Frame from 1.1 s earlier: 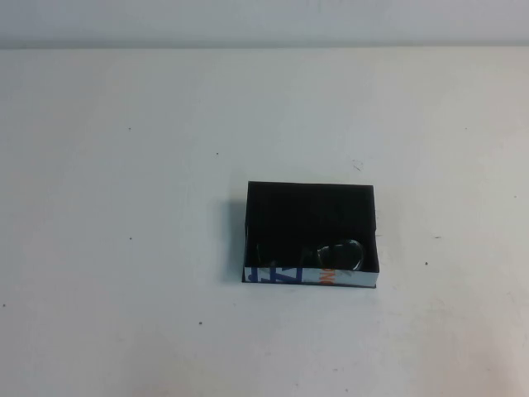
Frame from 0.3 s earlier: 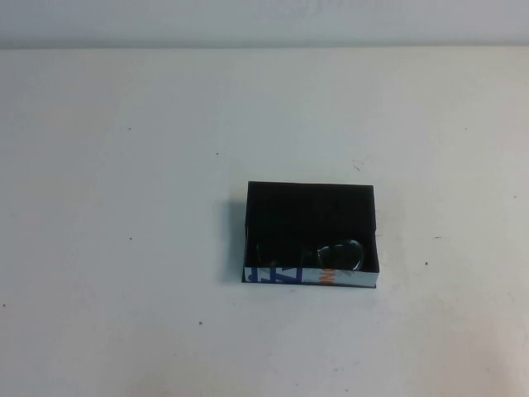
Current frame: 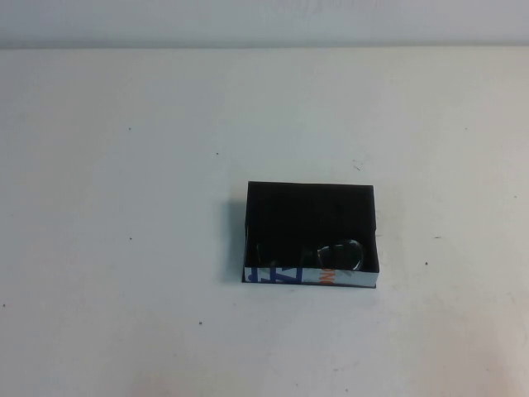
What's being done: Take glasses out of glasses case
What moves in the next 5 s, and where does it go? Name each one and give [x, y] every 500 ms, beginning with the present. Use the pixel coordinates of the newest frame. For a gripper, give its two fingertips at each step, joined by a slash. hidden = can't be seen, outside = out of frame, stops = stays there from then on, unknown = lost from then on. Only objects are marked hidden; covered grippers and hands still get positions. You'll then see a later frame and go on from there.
black-framed glasses: [310, 255] [310, 255] [310, 255] [310, 255] [312, 261] [312, 265] [312, 265] [312, 265] [316, 258] [399, 261] [482, 264]
black robot gripper: outside outside outside outside [403, 180]/[450, 204] [337, 235]/[349, 251] [319, 255]/[330, 271] [313, 258]/[322, 275] [319, 256]/[325, 271] [393, 251]/[401, 265] [468, 246]/[477, 258]

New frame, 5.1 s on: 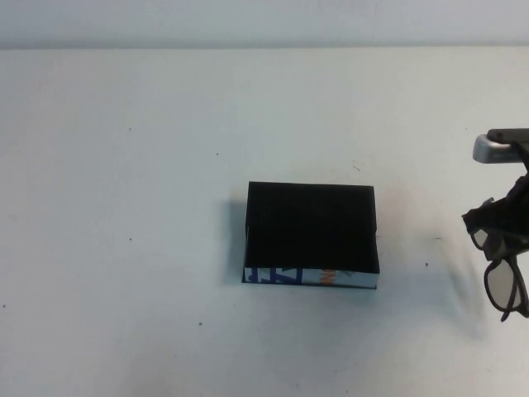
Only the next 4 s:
black-framed glasses: [498, 265] [491, 267] [485, 269] stops

